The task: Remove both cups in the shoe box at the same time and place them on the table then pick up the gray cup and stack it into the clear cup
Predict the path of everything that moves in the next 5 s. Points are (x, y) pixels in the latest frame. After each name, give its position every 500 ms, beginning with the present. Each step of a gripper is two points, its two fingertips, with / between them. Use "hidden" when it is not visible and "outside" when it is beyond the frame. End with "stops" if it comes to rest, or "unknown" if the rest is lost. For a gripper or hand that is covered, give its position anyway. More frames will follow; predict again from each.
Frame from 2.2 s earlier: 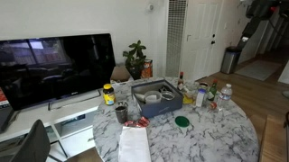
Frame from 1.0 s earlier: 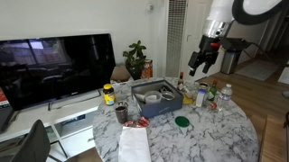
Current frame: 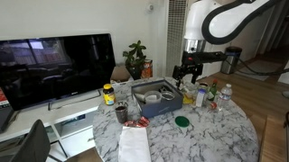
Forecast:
clear plastic cup: (153, 103) (153, 103) (153, 103) (153, 103) (152, 102) (152, 102) (151, 100) (152, 93) (153, 87) (159, 111) (160, 119)
gray metal cup: (167, 102) (167, 102) (167, 102) (167, 102) (166, 101) (164, 100) (164, 99) (165, 92) (168, 87) (176, 108) (177, 116)
gripper: (192, 83)/(178, 86) (179, 86)/(166, 88) (172, 90)/(159, 92) (166, 94)/(154, 96) (163, 97)/(154, 99) (160, 99)/(157, 100) (158, 97)/(157, 97) (158, 83)/(157, 83) (162, 84)/(161, 85) (168, 106)/(167, 106) (169, 116)/(168, 117)

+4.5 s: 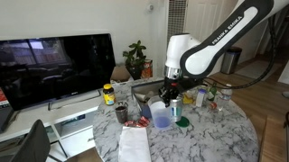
clear plastic cup: (160, 112) (160, 119) (159, 126) (157, 134) stops
gray metal cup: (176, 109) (177, 116) (175, 123) (171, 128) stops
gripper: (168, 107)/(167, 107) (169, 116)/(167, 117) (169, 123)/(168, 124) (163, 127)/(163, 128) (164, 127)/(161, 130) (167, 124)/(158, 132) (166, 120)/(155, 128) (169, 109)/(158, 116) (180, 106)/(171, 111) (182, 113)/(174, 118) (181, 119)/(176, 123)

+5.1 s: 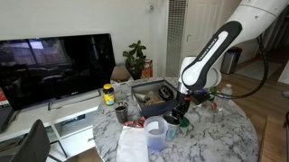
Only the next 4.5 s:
gray metal cup: (171, 126) (173, 124) (172, 116) (171, 103) (166, 106) (160, 113) (154, 120) (155, 125) (156, 130) (156, 131)
gripper: (181, 120)/(176, 123) (178, 120)/(177, 121) (177, 112)/(176, 112) (177, 97)/(176, 97) (173, 99)/(172, 99) (166, 107)/(166, 107) (160, 114)/(160, 115) (160, 113)/(153, 117) (160, 103)/(147, 107) (167, 94)/(153, 97)

